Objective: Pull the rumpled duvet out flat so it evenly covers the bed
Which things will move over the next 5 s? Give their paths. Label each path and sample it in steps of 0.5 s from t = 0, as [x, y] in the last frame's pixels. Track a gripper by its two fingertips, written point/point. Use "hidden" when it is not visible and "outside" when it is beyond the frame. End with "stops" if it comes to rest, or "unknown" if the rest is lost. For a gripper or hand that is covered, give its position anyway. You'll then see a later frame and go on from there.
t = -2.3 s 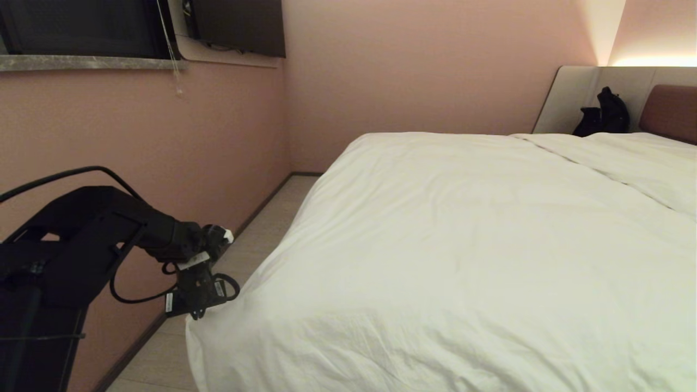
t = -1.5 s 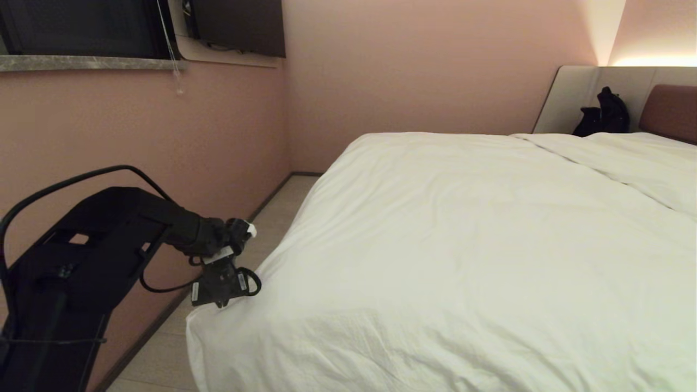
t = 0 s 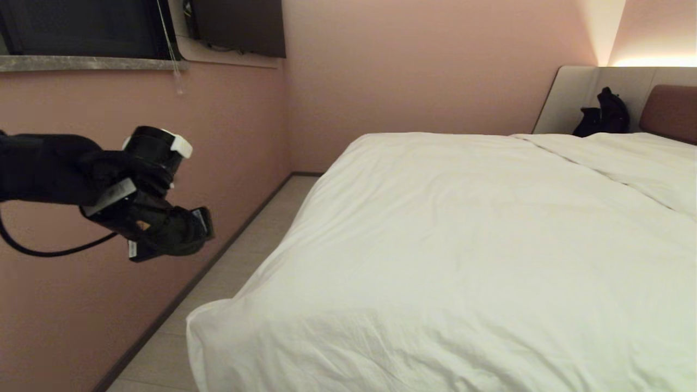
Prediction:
robot's left gripper: [198, 245]/[199, 245] [145, 233]/[147, 232] [34, 251]/[37, 251] outside outside outside outside outside outside outside outside

